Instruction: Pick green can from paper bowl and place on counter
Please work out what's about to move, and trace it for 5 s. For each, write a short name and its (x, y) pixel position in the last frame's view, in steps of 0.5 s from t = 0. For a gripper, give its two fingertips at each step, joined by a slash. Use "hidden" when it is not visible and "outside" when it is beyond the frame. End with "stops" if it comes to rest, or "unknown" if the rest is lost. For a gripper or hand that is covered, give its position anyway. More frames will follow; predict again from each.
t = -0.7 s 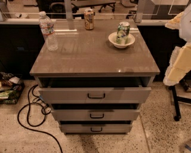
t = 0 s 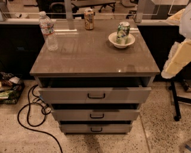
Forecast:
robot gripper: (164, 75)/(167, 21) (156, 59)/(169, 15) (143, 45)/(165, 14) (133, 39)/(156, 15) (129, 37)/(152, 16) (125, 37)/(148, 17) (121, 36)/(141, 19) (119, 35)/(138, 19) (117, 35)/(133, 22) (115, 34)/(127, 25) (116, 32)/(121, 27)

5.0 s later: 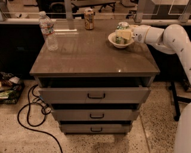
green soda can: (122, 33) (120, 34) (120, 33) (121, 25) (121, 18) (113, 20) (102, 27) (91, 35) (82, 41) (79, 45) (78, 45)
robot gripper: (116, 32)/(121, 27) (115, 32)/(119, 28) (113, 32)/(118, 27) (115, 23)/(119, 19) (115, 16)/(119, 11) (106, 17)/(110, 13) (95, 24)/(99, 19) (84, 33)/(88, 28) (75, 40)/(78, 34) (72, 44)/(75, 38) (71, 44)/(75, 38)

